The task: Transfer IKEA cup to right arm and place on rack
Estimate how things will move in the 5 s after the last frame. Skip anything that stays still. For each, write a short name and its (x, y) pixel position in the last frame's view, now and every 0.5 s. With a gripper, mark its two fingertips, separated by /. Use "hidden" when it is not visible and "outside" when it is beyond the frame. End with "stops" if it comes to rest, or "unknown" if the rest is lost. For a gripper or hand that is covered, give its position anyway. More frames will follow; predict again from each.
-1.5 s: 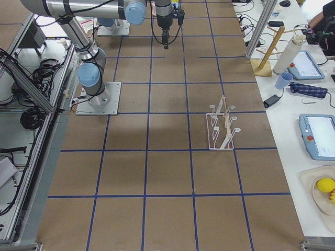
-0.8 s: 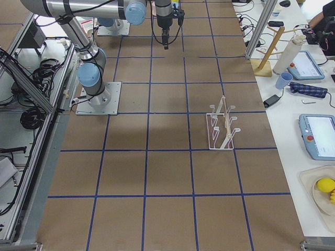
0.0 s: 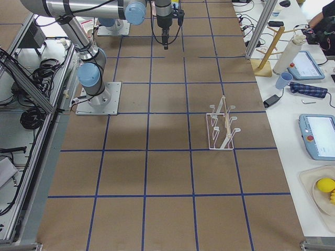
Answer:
pale pink cup: hidden hidden hidden hidden (157, 10) hidden hidden hidden (157, 7) (157, 5) (158, 2)
robot's left gripper: outside outside outside outside outside outside/(158, 2) (163, 1)/(157, 4) (163, 2)/(158, 5) (161, 4)/(159, 5) (160, 4)/(160, 4) outside
robot's right gripper: (167, 39)/(166, 49) (167, 39)/(166, 49) (166, 38)/(165, 49) (166, 29)/(164, 42) (166, 12)/(165, 27) outside/(167, 15) outside/(167, 10) outside/(167, 7) stops

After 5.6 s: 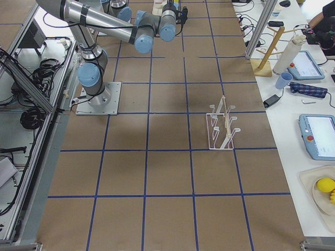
pale pink cup: (158, 1) (160, 1) (163, 1) (165, 2) (165, 2) (165, 2) (166, 2) (167, 2) (168, 5) (171, 17) (175, 30)
robot's left gripper: outside outside (169, 1)/(169, 1) (169, 4)/(169, 3) (169, 4)/(169, 3) (169, 4)/(169, 3) (169, 4)/(169, 3) (169, 4)/(169, 3) (169, 6)/(169, 0) (170, 6)/outside (170, 8)/outside
robot's right gripper: outside/(170, 6) outside/(169, 7) outside/(169, 8) outside/(169, 9) outside/(170, 10) outside/(169, 11) outside/(168, 10) outside/(169, 7) outside/(171, 8) (180, 4)/(177, 14) (185, 17)/(181, 28)

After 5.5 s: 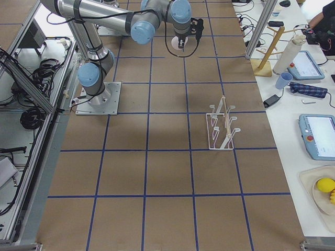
pale pink cup: (178, 42) (184, 59) (189, 76) (201, 89) (206, 95) (210, 99) (211, 101) (211, 104) (210, 106) (210, 107) (209, 108)
robot's left gripper: (172, 16)/(173, 9) (176, 21)/(177, 20) (181, 11)/(181, 15) outside outside outside outside stops
robot's right gripper: (184, 32)/(182, 43) (184, 51)/(186, 61) (191, 67)/(196, 75) (200, 80)/(206, 88) (207, 86)/(213, 94) (210, 90)/(216, 98) (211, 92)/(217, 101) (211, 94)/(217, 102) (210, 97)/(216, 106) (210, 99)/(215, 108) (209, 101)/(215, 109)

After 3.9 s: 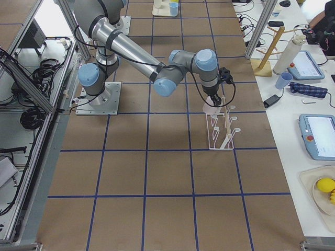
robot's right gripper: (210, 97)/(216, 106) (210, 99)/(215, 108) (209, 100)/(215, 109) (209, 101)/(214, 110) (209, 101)/(214, 111) (207, 98)/(214, 111) (198, 84)/(202, 98) (184, 57)/(184, 71) (174, 37)/(172, 49) (166, 29)/(163, 39) (163, 30)/(160, 40)

